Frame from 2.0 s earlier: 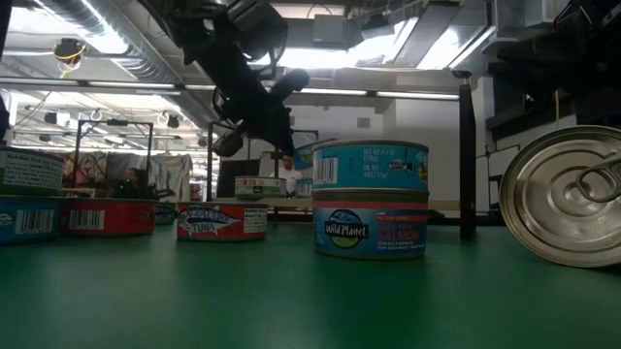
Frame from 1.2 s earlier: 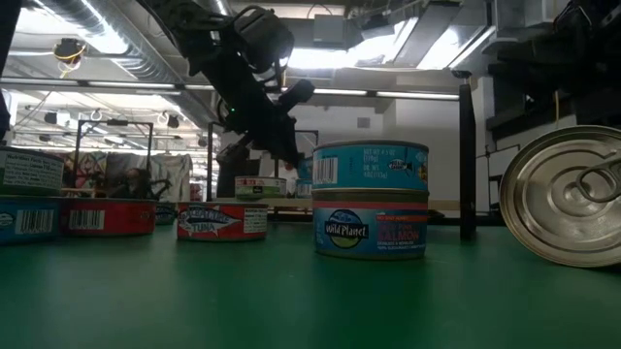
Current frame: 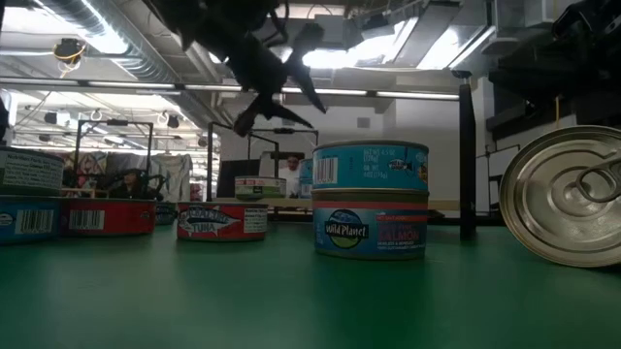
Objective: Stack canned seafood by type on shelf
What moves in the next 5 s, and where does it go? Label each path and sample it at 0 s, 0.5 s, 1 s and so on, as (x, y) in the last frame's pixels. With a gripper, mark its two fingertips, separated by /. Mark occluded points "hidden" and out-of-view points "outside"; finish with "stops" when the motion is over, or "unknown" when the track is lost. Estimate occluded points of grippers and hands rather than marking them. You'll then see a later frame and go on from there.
can with silver pull-tab lid: (574, 196) (574, 196) (574, 196) (574, 196) (574, 196) (574, 196) (574, 196) (578, 196) (553, 97) (505, 89) (454, 111)
robot's left gripper: (314, 125)/(325, 112) (322, 109)/(333, 96) (310, 93)/(318, 82) (293, 96)/(300, 88) (288, 103)/(293, 97) (282, 113)/(287, 108) stops
robot's right gripper: (502, 56)/(493, 70) (511, 45)/(497, 66) outside/(492, 49) outside/(485, 33) (521, 2)/(545, 78) (574, 82)/(606, 146) (587, 125)/(612, 176) (611, 161)/outside (614, 40)/(614, 89) outside (404, 34)/(407, 57)

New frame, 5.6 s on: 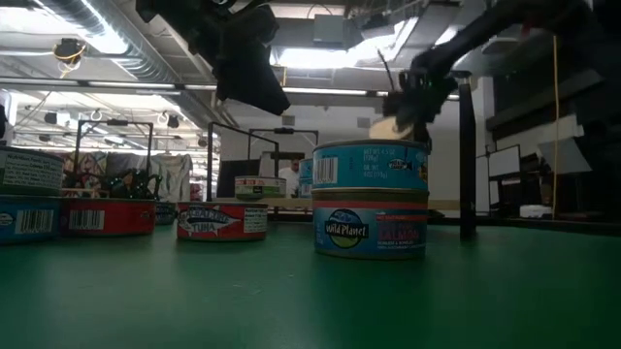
robot's right gripper: (400, 121)/(402, 140) (404, 151)/(406, 170) (398, 149)/(399, 169) (399, 157)/(400, 176) (402, 161)/(402, 180) (399, 163)/(399, 181) (402, 178)/(403, 198) (404, 176)/(405, 195) (405, 180)/(407, 196) (400, 172)/(402, 191) (402, 171)/(404, 190)

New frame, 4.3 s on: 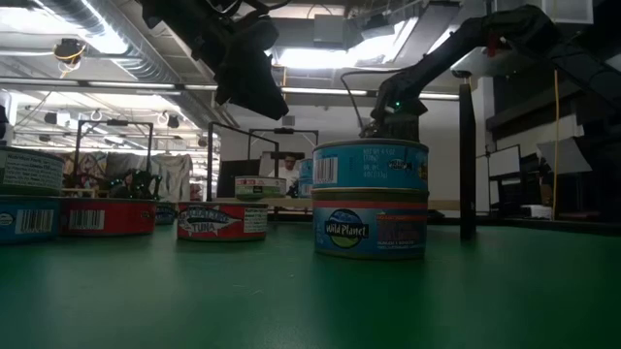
robot's left gripper: (281, 118)/(287, 113) (281, 118)/(287, 113) (281, 118)/(287, 113) (281, 118)/(287, 113) (281, 118)/(287, 113) (281, 118)/(287, 113) (281, 118)/(287, 113) (281, 118)/(287, 113) (281, 118)/(287, 113) (283, 113)/(288, 107) (284, 106)/(289, 99)
robot's right gripper: (401, 176)/(404, 193) (402, 173)/(404, 188) (404, 173)/(407, 193) (405, 169)/(415, 190) (401, 161)/(410, 184) (412, 172)/(418, 192) (421, 174)/(426, 192) (404, 166)/(408, 180) (397, 112)/(398, 127) (439, 12)/(434, 39) (529, 4)/(517, 48)

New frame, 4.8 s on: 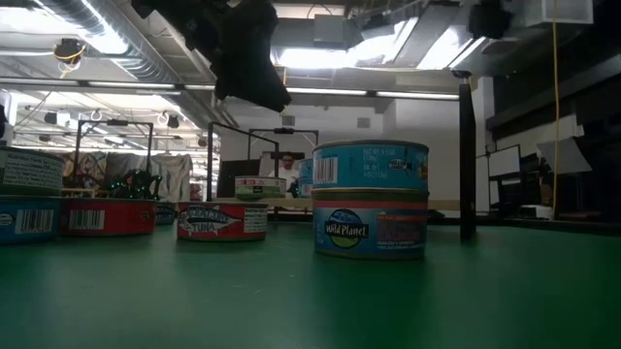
blue and pink salmon can: hidden hidden hidden hidden hidden hidden (619, 182) (616, 180) (591, 175) (591, 175) (585, 173)
green albacore tuna can: hidden hidden hidden hidden hidden hidden hidden (618, 237) (600, 237) stops
robot's left gripper: (284, 109)/(289, 102) (284, 105)/(289, 98) (284, 105)/(289, 97) (284, 105)/(289, 97) (284, 105)/(289, 97) (284, 105)/(290, 97) (305, 81)/(311, 70) (338, 49)/(345, 32) (359, 58)/(367, 41) (364, 47)/(371, 29) (415, 54)/(425, 21)
robot's right gripper: outside/(481, 31) (604, 51)/(579, 97) outside outside outside outside outside (618, 156)/(618, 156) (581, 140)/(581, 140) (580, 138)/(579, 138) (572, 131)/(572, 131)

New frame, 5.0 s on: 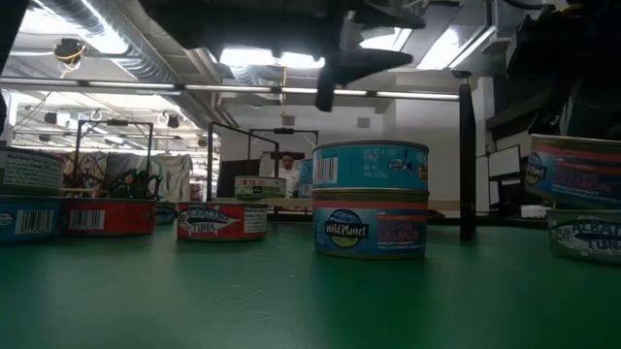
blue and pink salmon can: (585, 173) (578, 172) (570, 172) (564, 171) (561, 171) (574, 173) (578, 173) (573, 169) (572, 167) (573, 163) (575, 139)
robot's left gripper: (415, 54)/(425, 21) (455, 93)/(474, 43) (455, 144)/(480, 97) (473, 170)/(498, 121) (488, 166)/(511, 114) (525, 189)/(548, 133) (517, 199)/(541, 145) (527, 177)/(547, 120) (528, 177)/(547, 124) (529, 174)/(546, 126) (532, 153)/(545, 102)
robot's right gripper: (572, 131)/(572, 131) (560, 128)/(560, 128) (549, 129)/(549, 130) (546, 129)/(546, 129) (541, 128)/(541, 128) (540, 128)/(540, 128) (540, 127)/(540, 127) (538, 114)/(538, 114) (533, 115)/(533, 115) (545, 111)/(544, 111) (578, 83)/(552, 114)

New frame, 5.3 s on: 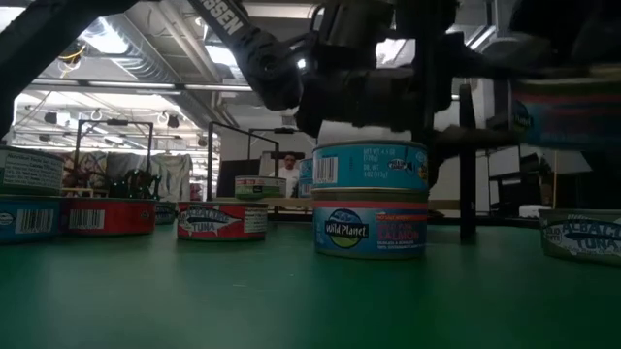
blue and pink salmon can: (573, 109) (541, 33) hidden hidden (405, 103) (385, 122) (392, 127) (394, 140) (396, 144) stops
robot's left gripper: (530, 121)/(540, 67) (501, 50)/outside (477, 4)/outside (430, 33)/outside (385, 116)/(392, 92) (368, 131)/(375, 111) (382, 126)/(387, 105) (376, 147)/(382, 127) (377, 151)/(383, 132) (379, 156)/(386, 136) (378, 158)/(385, 137)
robot's right gripper: (583, 40)/(551, 81) outside/(538, 27) outside/(536, 26) outside/(527, 30) outside/(496, 24) outside/(453, 9) (430, 44)/(429, 61) (412, 77)/(415, 91) (405, 96)/(409, 108) stops

